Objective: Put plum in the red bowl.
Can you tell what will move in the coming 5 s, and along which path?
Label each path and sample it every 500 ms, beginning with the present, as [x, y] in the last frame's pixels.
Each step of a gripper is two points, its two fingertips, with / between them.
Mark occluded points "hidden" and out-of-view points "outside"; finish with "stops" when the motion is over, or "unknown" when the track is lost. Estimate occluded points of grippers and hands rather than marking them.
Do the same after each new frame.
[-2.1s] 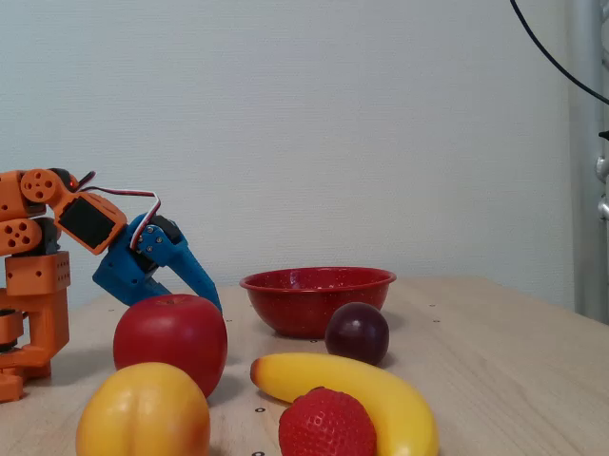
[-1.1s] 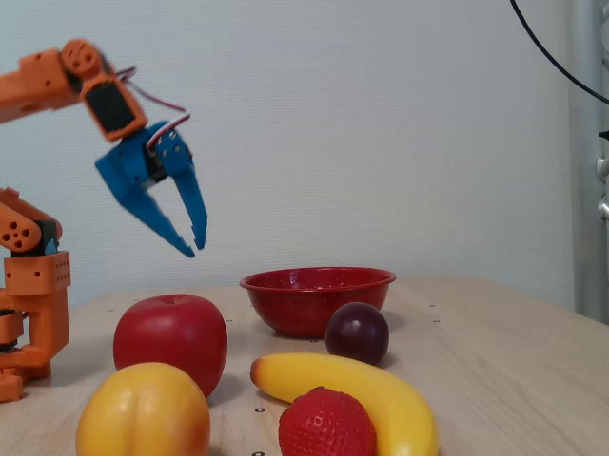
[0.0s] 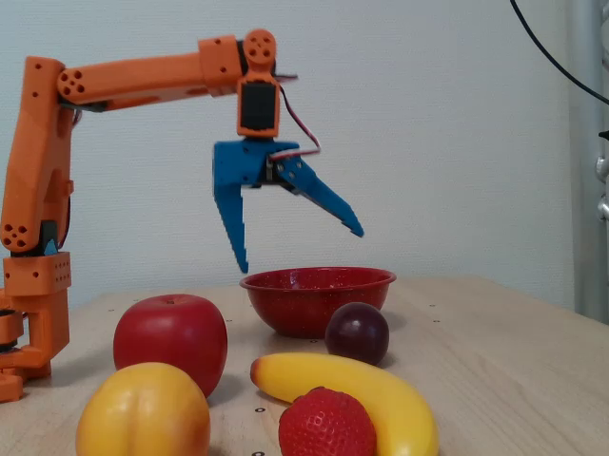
blue gripper: [245, 273]/[362, 236] [272, 320]/[405, 250] [291, 349]/[433, 261] [301, 354]/[438, 267] [308, 355]/[442, 268] [309, 355]/[443, 271] [311, 356]/[445, 285] [311, 357]/[451, 296] [309, 358]/[448, 300] [309, 357]/[429, 315] [312, 356]/[402, 338]

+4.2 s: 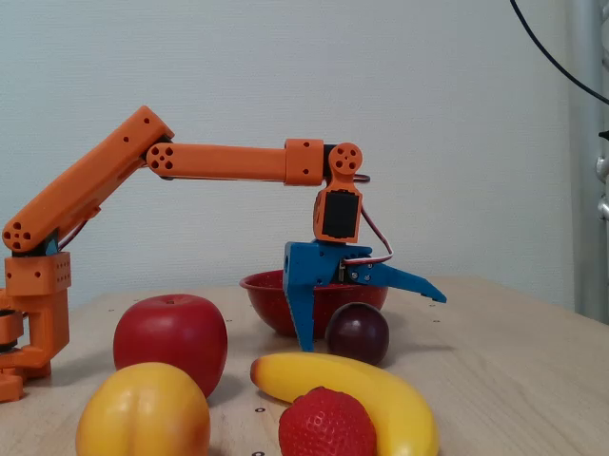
dark purple plum: [357, 334] [352, 333] [348, 332] [324, 285] [295, 227] [295, 195] [313, 216] [328, 276] [333, 297] stops
blue gripper: [307, 358]/[445, 301] [310, 357]/[418, 324] [313, 356]/[391, 348] [293, 311]/[363, 302] [267, 256]/[336, 238] [278, 226]/[329, 195] [306, 247]/[339, 210] [307, 300]/[350, 261] [300, 286]/[355, 237] [284, 248]/[316, 215] [250, 266]/[257, 256]

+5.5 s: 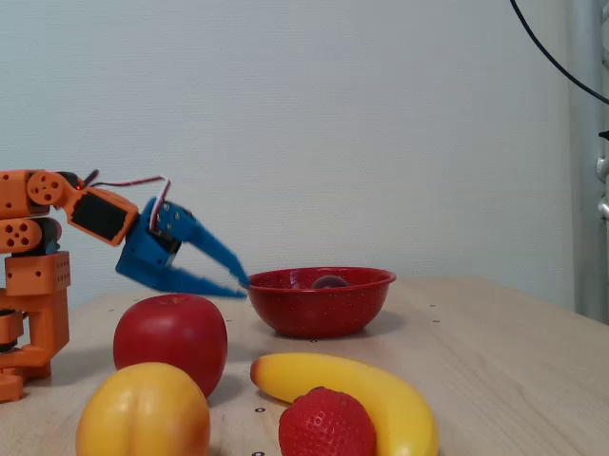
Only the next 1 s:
blue gripper: [245, 295]/[249, 285] [231, 310]/[236, 300] [218, 325]/[223, 314]

